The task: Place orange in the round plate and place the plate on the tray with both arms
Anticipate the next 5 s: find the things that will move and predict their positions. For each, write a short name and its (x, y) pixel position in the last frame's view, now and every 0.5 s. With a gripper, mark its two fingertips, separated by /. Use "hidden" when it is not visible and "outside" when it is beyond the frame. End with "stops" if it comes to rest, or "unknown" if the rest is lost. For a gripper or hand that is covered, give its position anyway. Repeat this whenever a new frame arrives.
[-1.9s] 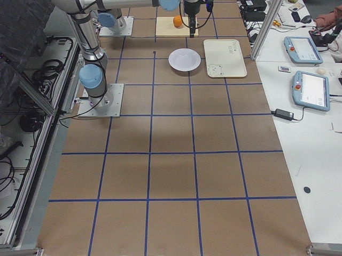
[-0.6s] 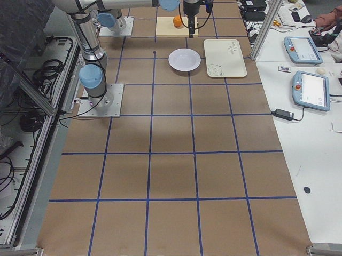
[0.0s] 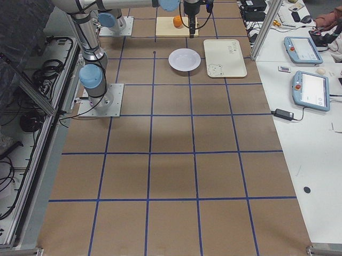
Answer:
orange: (177, 21) (177, 21) (177, 21) (177, 21) (177, 21) (180, 26) (184, 32) (184, 46) (183, 55) (183, 57) (183, 58)
left gripper: outside outside outside outside (180, 24)/(178, 19) (183, 28)/(182, 24) (186, 33)/(185, 29) (187, 47)/(185, 43) (187, 52)/(185, 48) (187, 47)/(186, 43) outside
right gripper: (192, 38)/(192, 34) (192, 38)/(192, 34) (192, 39)/(192, 34) (191, 39)/(191, 35) (191, 39)/(191, 35) (191, 40)/(191, 36) (191, 40)/(191, 36) (191, 42)/(191, 38) (191, 44)/(191, 40) (192, 46)/(192, 41) (192, 51)/(192, 47)

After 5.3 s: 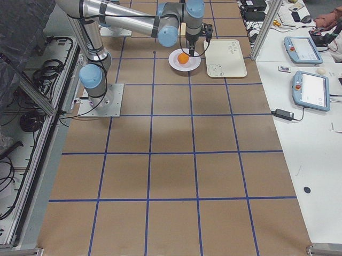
orange: (183, 58) (183, 58) (183, 58) (183, 58) (183, 58) (183, 58) (183, 57) (182, 56) (180, 55) (181, 54) (183, 51)
right gripper: (192, 57)/(192, 52) (186, 68)/(186, 63) (184, 72)/(184, 66) (183, 74)/(183, 67) (182, 77)/(182, 68) (181, 75)/(181, 68) (180, 73)/(180, 68) (180, 71)/(180, 67) (179, 69)/(179, 66) (179, 67)/(179, 65) (181, 65)/(181, 62)

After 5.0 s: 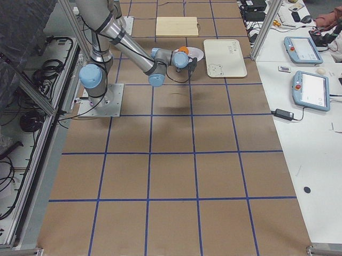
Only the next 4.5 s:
orange: (183, 51) (196, 47) (209, 43) (214, 45) (220, 46) hidden hidden hidden hidden (221, 52)
white round plate: (188, 55) (201, 51) (213, 47) (218, 49) (223, 52) (223, 53) stops
right gripper: (181, 65)/(181, 62) (196, 61)/(196, 58) (212, 57)/(212, 54) (218, 59)/(218, 57) (224, 61)/(224, 59) (223, 64)/(223, 59) (222, 66)/(223, 60) (219, 66)/(220, 59) (205, 53)/(205, 47) (197, 45)/(197, 41)

